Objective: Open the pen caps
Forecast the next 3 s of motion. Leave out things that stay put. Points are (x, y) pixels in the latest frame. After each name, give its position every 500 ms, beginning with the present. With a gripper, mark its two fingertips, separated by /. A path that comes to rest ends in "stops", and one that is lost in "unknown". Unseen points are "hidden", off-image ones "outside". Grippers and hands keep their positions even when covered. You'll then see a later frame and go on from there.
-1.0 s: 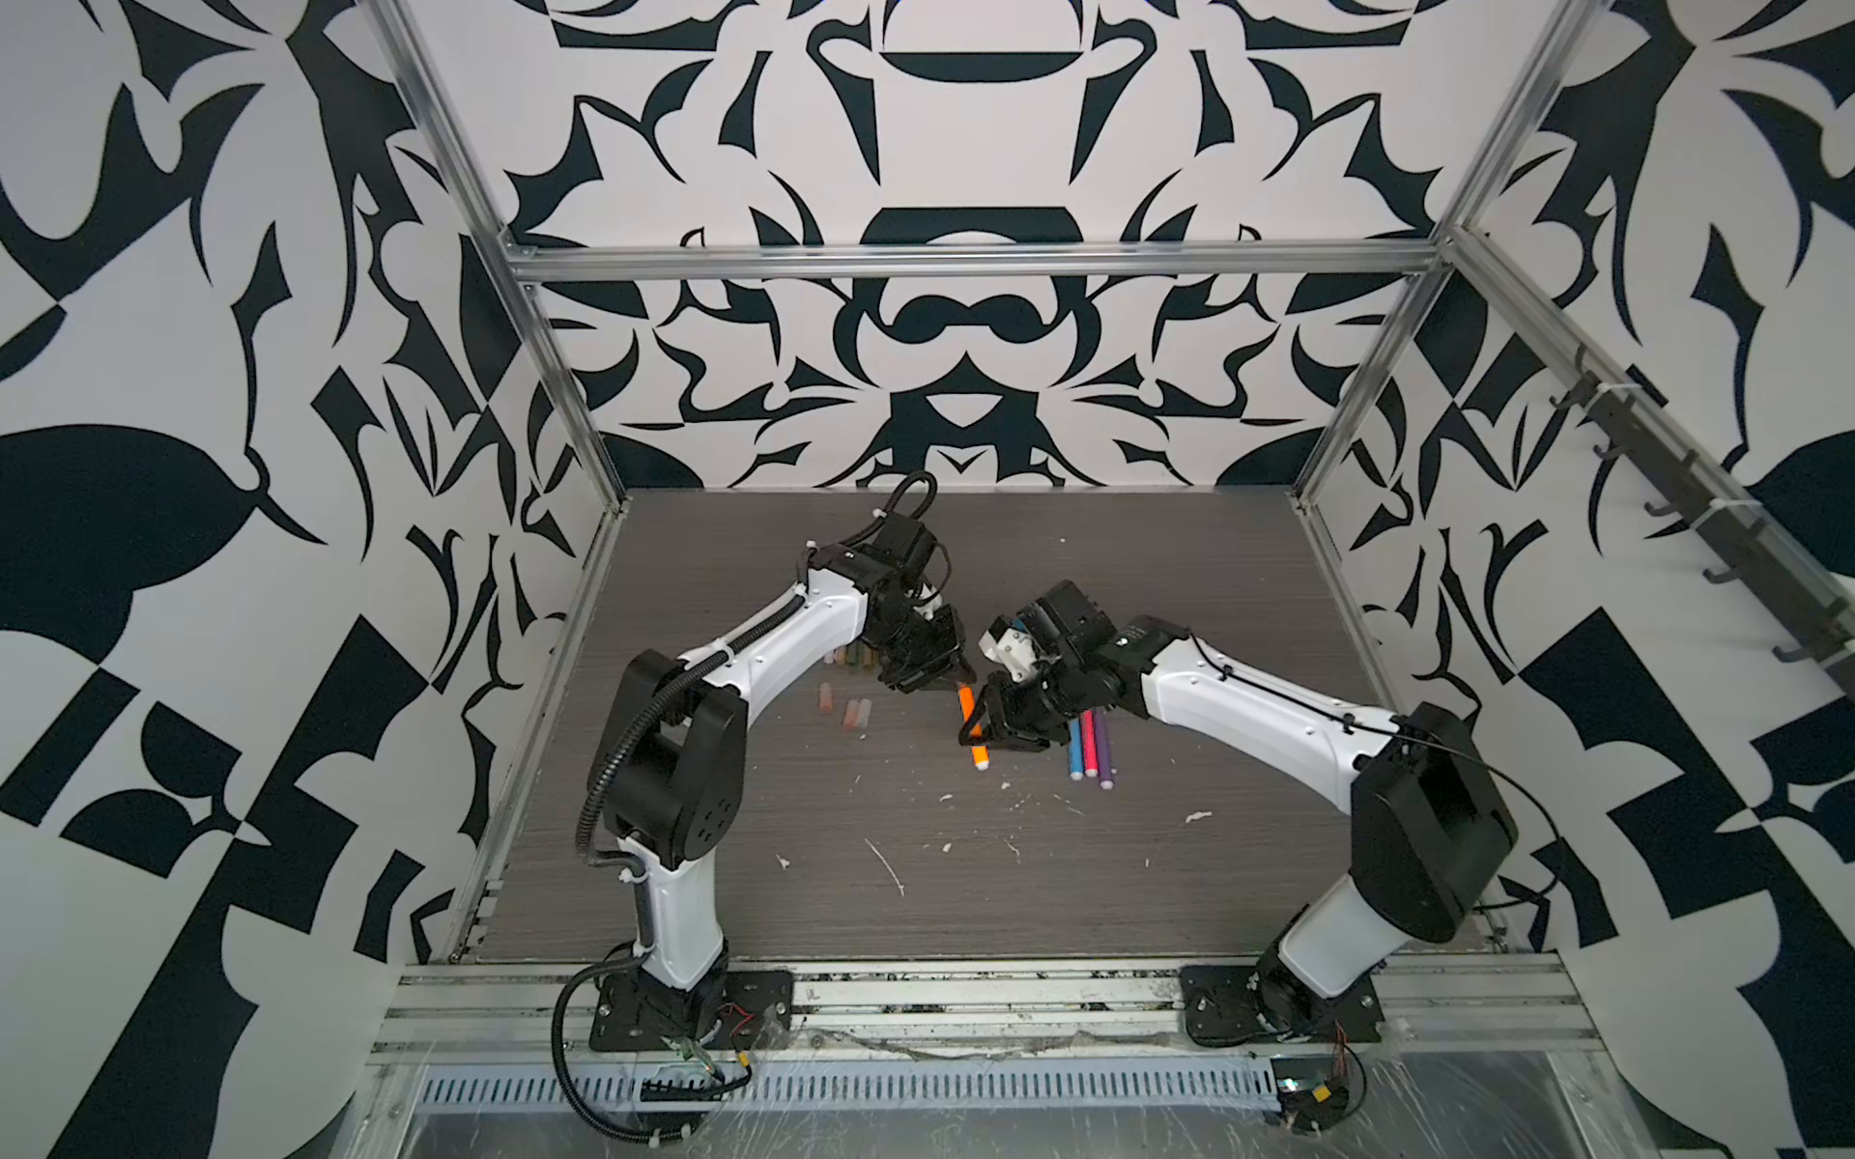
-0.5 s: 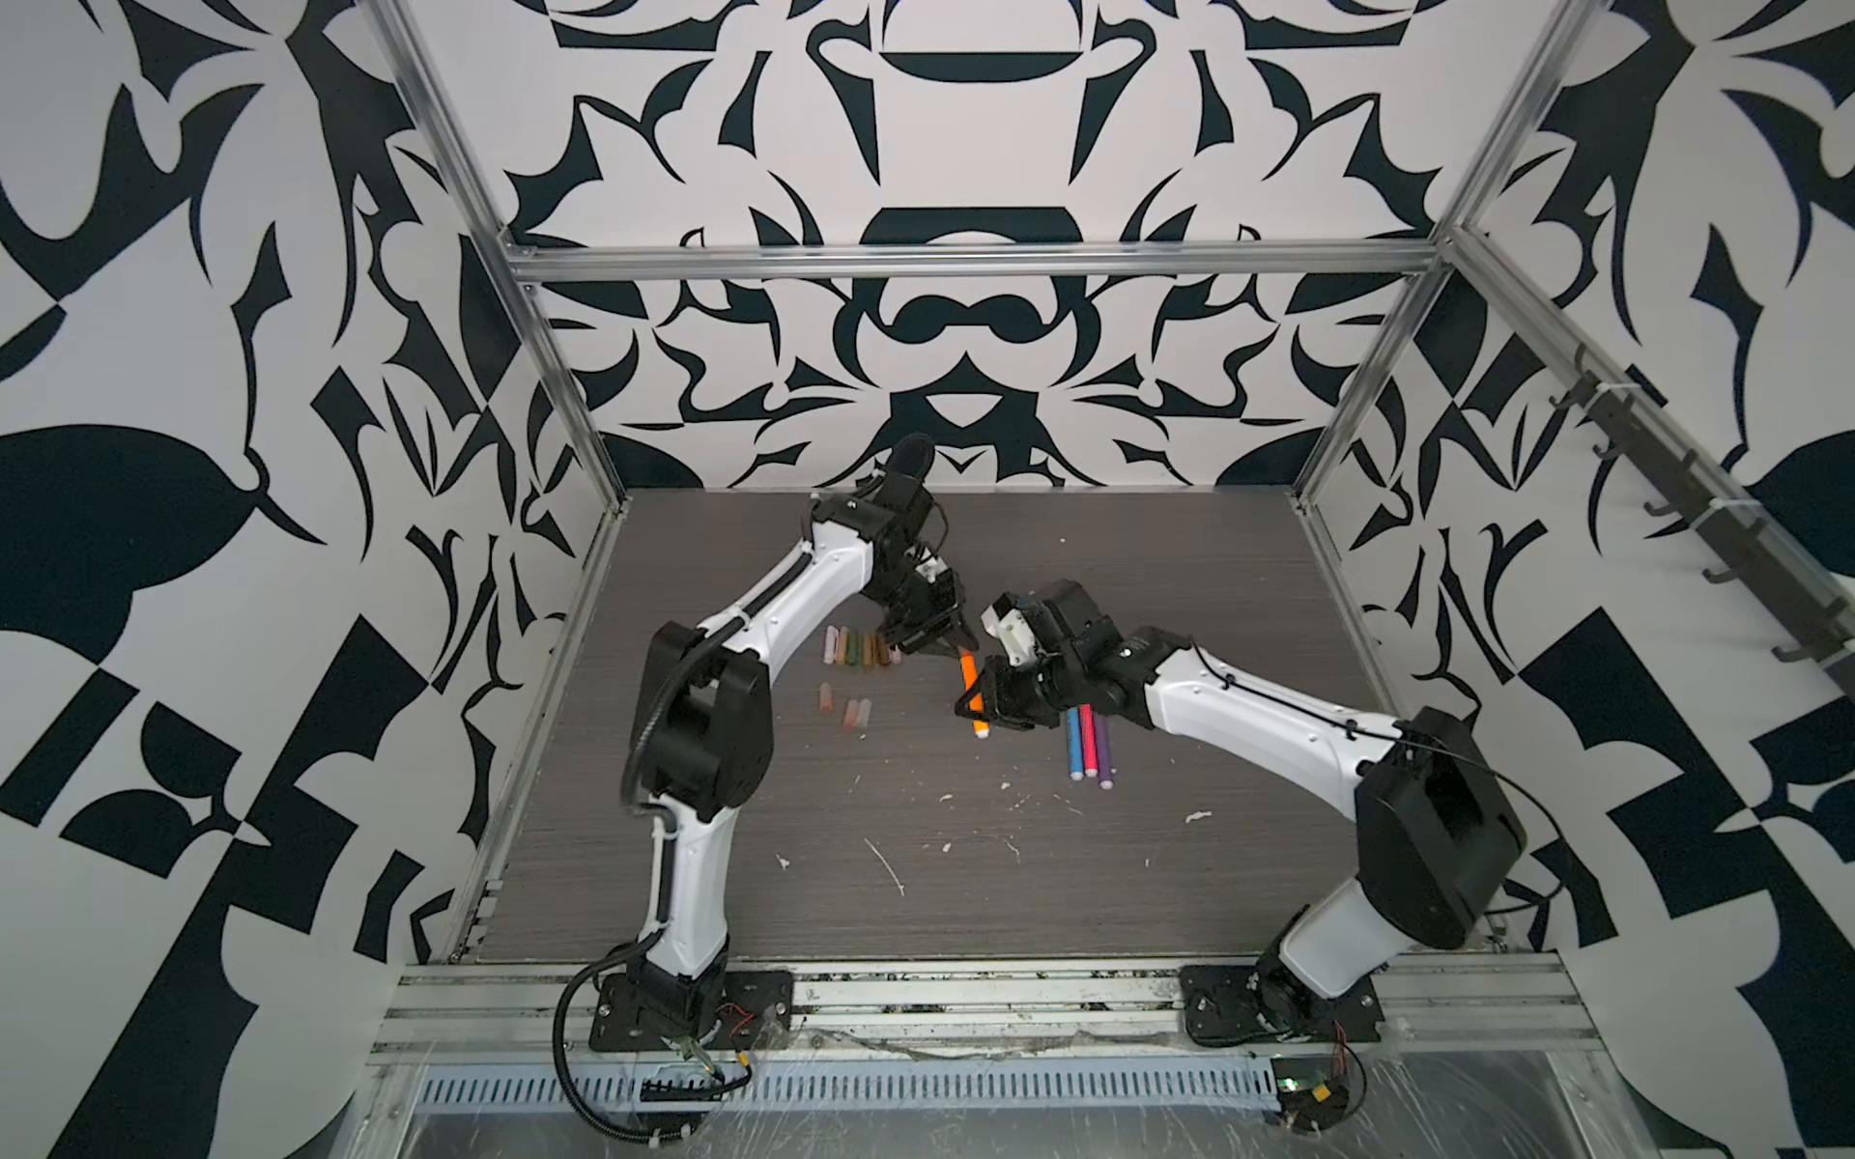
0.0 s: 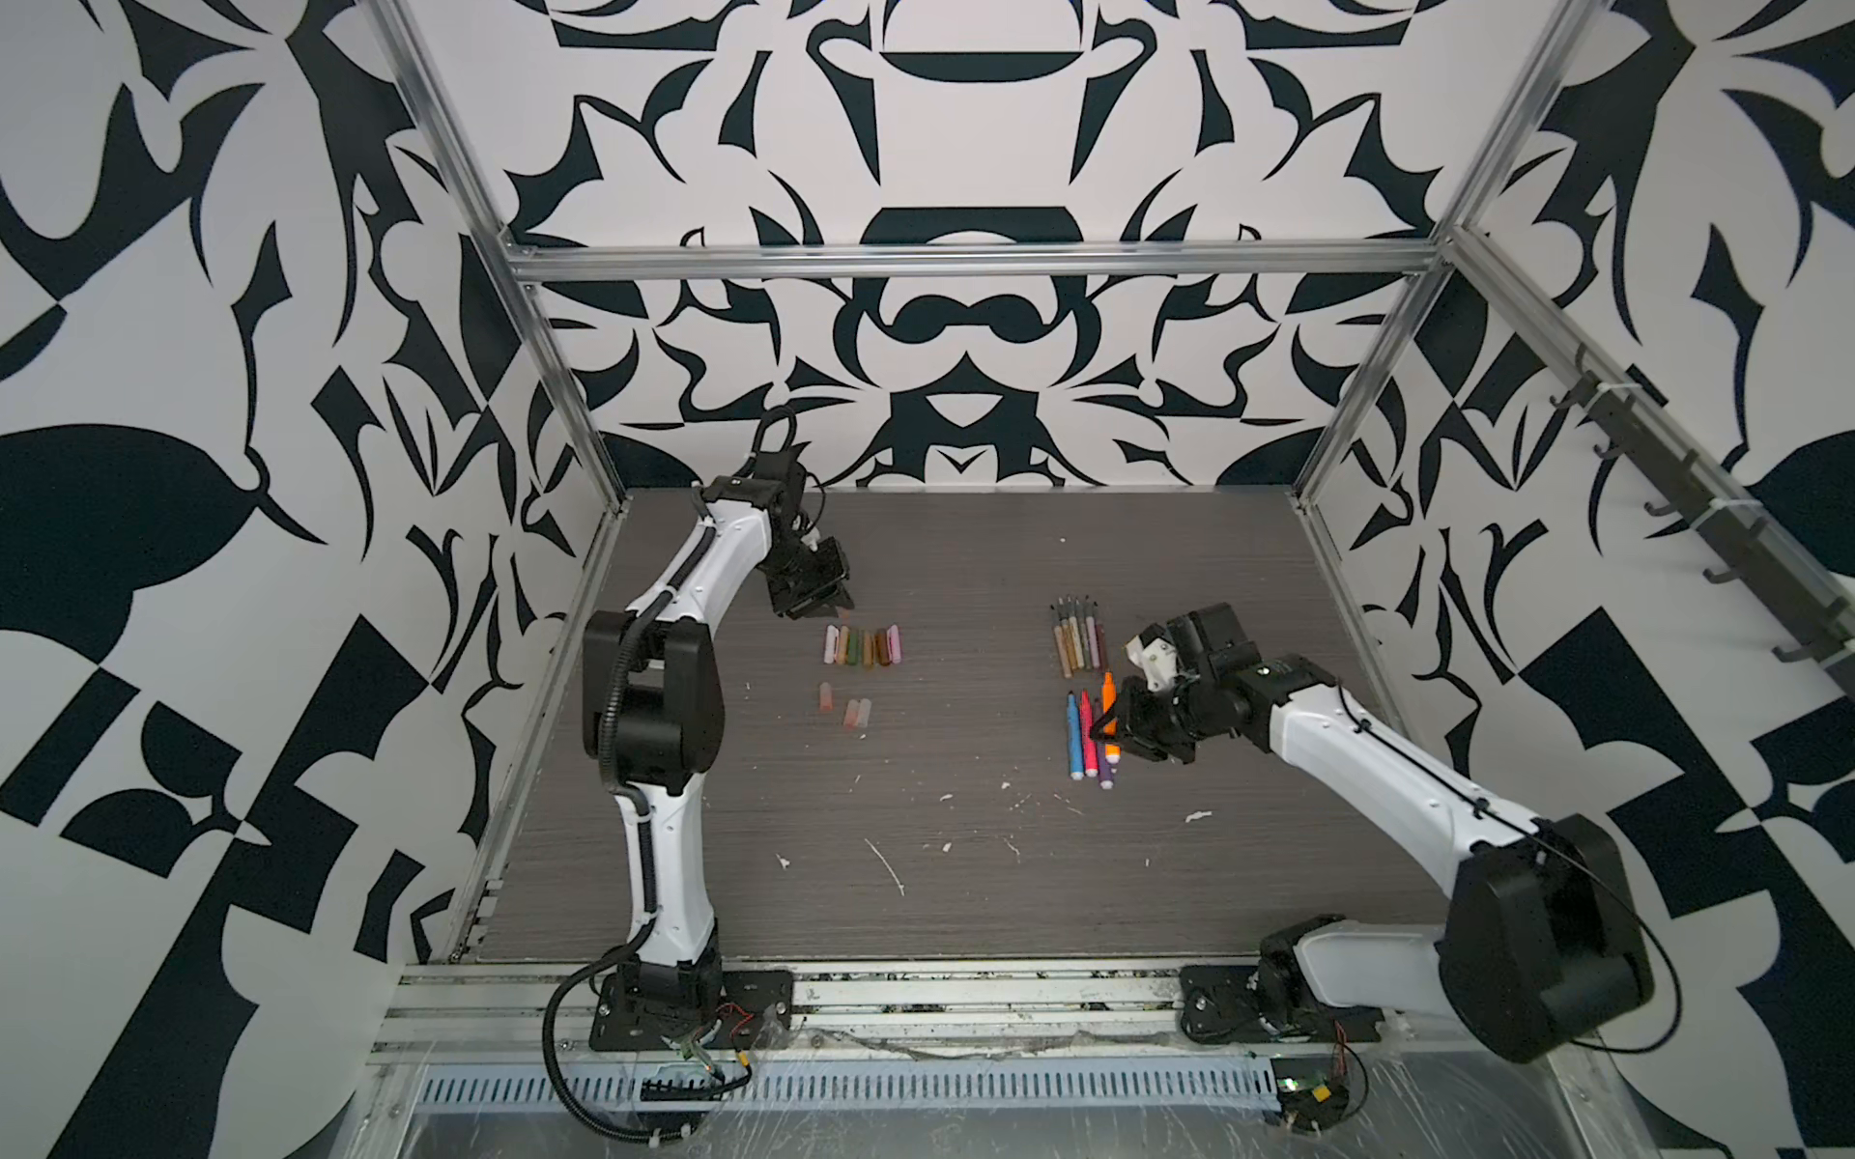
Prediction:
orange highlighter pen: (1110, 713) (1116, 727) (1121, 742) stops
translucent orange pen cap: (835, 611) (827, 640) (819, 669) (815, 687) stops
robot's left gripper: (841, 609)/(848, 605) (795, 678)/(803, 676) (797, 692)/(805, 690) (781, 700)/(841, 678) (675, 667)/(729, 618) (628, 671)/(698, 637) (653, 698)/(723, 676)
robot's right gripper: (1089, 736)/(1097, 739) (1107, 748)/(1114, 751) (1105, 743)/(1124, 753) (1145, 680)/(1173, 691) (1202, 707)/(1276, 712) (1184, 687)/(1255, 695) (1168, 665)/(1237, 667)

